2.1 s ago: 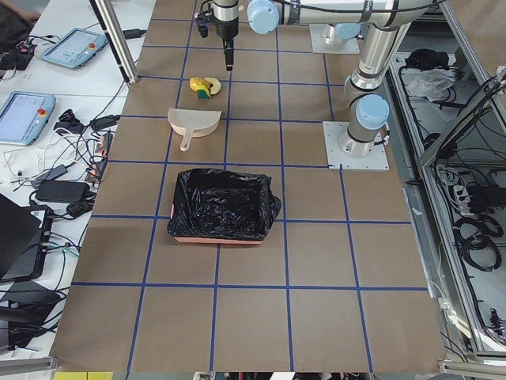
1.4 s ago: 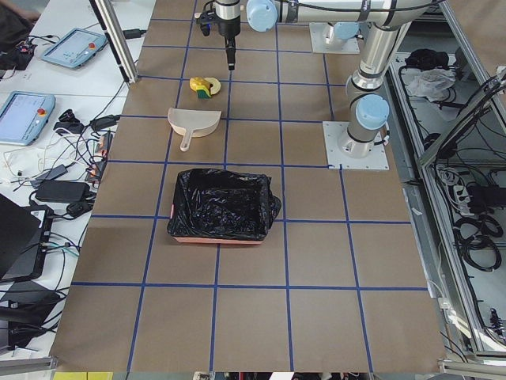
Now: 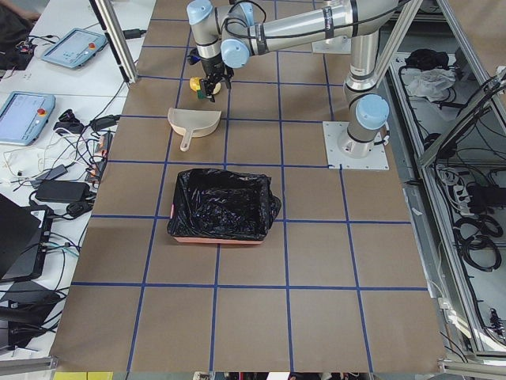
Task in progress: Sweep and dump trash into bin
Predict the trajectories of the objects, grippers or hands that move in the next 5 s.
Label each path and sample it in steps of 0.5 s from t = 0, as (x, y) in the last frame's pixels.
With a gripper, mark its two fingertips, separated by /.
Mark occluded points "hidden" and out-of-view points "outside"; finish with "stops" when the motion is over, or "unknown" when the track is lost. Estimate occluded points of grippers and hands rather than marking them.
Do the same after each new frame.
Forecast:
beige hand brush with dark bristles: hidden hidden hidden (217, 15) (217, 15) (217, 18) (217, 22) (217, 25) (220, 36) (225, 49) (229, 63)
robot's left gripper: (213, 102)/(228, 90) (199, 113)/(219, 106) (185, 116)/(207, 113) (176, 125)/(198, 125) (174, 137)/(197, 138) (181, 143)/(202, 143) (174, 140)/(195, 141) (178, 140)/(199, 141) (181, 143)/(200, 143) (181, 141)/(198, 141) (183, 142)/(196, 142)
robot's right gripper: (234, 12)/(234, 4) (235, 18)/(235, 9) (236, 17)/(235, 11) (237, 17)/(236, 11) (237, 17)/(236, 12) (237, 15)/(237, 12) (237, 9)/(237, 6) (239, 18)/(239, 14) (242, 41)/(243, 38) (252, 62)/(253, 58) (255, 67)/(256, 63)

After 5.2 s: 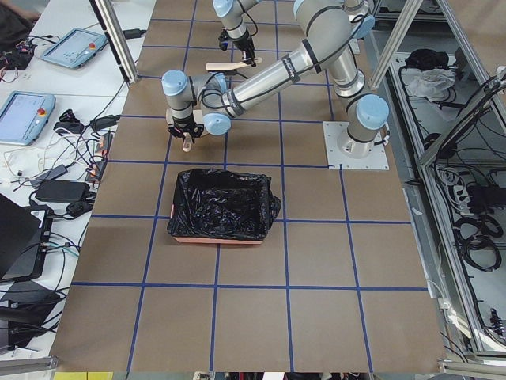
beige hand brush with dark bristles: (231, 67) (228, 69) (226, 71) (224, 75) (220, 79) (217, 83) (215, 85) hidden hidden hidden hidden
yellow and green sponge: hidden hidden hidden hidden (202, 101) (200, 103) (198, 106) (196, 107) (194, 109) stops
robot's right gripper: (254, 68)/(255, 63) (249, 72)/(250, 68) (249, 74)/(250, 70) (248, 77)/(250, 73) (244, 82)/(245, 78) (240, 84)/(242, 81) (239, 87)/(241, 84) (239, 91)/(241, 87) (238, 95)/(240, 92) (237, 100)/(238, 96) (234, 100)/(236, 97)

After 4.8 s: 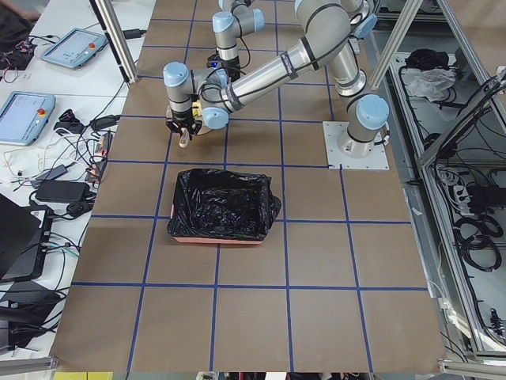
robot's right gripper: (235, 100)/(237, 97) (235, 102)/(236, 99) (237, 108)/(238, 105) (238, 107)/(239, 104) (238, 99)/(239, 96) (230, 90)/(231, 86) (224, 83)/(225, 80) (217, 80)/(218, 77) (216, 86)/(217, 83) (223, 93)/(224, 90) (228, 97)/(229, 93)

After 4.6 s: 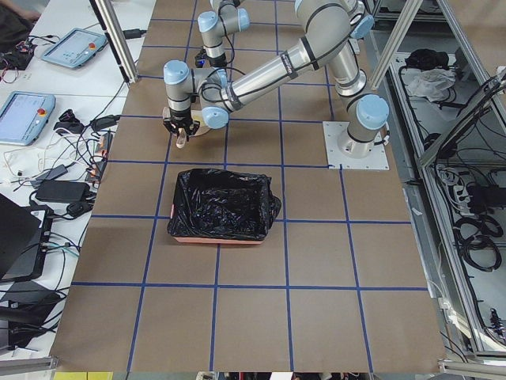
beige hand brush with dark bristles: hidden hidden hidden hidden hidden hidden hidden (198, 58) (204, 42) (211, 25) (217, 13)
robot's right gripper: (225, 94)/(226, 91) (229, 98)/(230, 95) (230, 101)/(231, 98) (233, 105)/(234, 102) (233, 106)/(234, 103) (234, 103)/(235, 100) (231, 83)/(231, 80) (222, 63)/(223, 60) (223, 42)/(224, 39) (234, 23)/(235, 20) (239, 14)/(240, 12)

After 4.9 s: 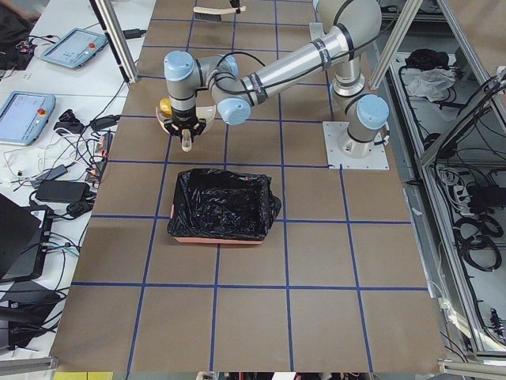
beige dustpan: (186, 121) (199, 148) (212, 176) (226, 203) (236, 220) (235, 226) (226, 222) (217, 219) (206, 207) (196, 190) (185, 174)
yellow toy potato: (170, 106) (184, 131) (198, 155) (212, 179) (223, 196) (228, 202) (227, 198) (227, 194) (226, 192) stops
yellow and green sponge: hidden hidden hidden (225, 203) (232, 217) (231, 221) (222, 215) (214, 210) stops
robot's left gripper: (183, 142)/(192, 142) (189, 158)/(199, 157) (210, 192)/(220, 190) (238, 228)/(249, 226) (252, 251)/(264, 249) (239, 254)/(250, 252) (226, 247)/(239, 247) (207, 233)/(220, 234) (194, 222)/(207, 223) (181, 203)/(194, 204) (173, 174)/(185, 175)
robot's right gripper: (238, 15)/(239, 13) (239, 12)/(239, 10) (240, 13)/(240, 10) (240, 12)/(240, 10) (241, 13)/(241, 10) (241, 13)/(241, 10) (239, 8)/outside outside outside outside outside

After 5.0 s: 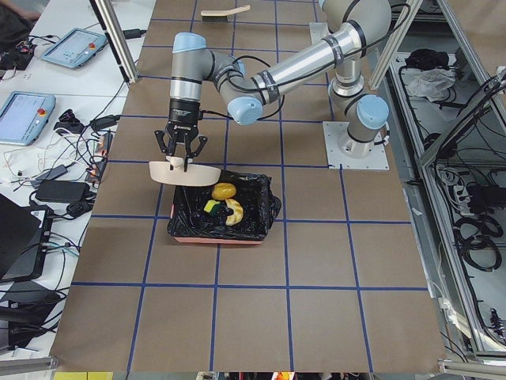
beige dustpan: (184, 173) (182, 138) (182, 109) (185, 94) (189, 96) (192, 100) (194, 105) (195, 110) (196, 117) stops
robot's left gripper: (172, 172)/(184, 173) (176, 147)/(186, 147) (181, 117)/(190, 117) (184, 107)/(192, 107) (186, 111)/(193, 111) (185, 113)/(192, 114) (181, 122)/(189, 122) (184, 127)/(192, 127) (188, 128)/(196, 129) (186, 128)/(196, 129) (176, 122)/(193, 124)

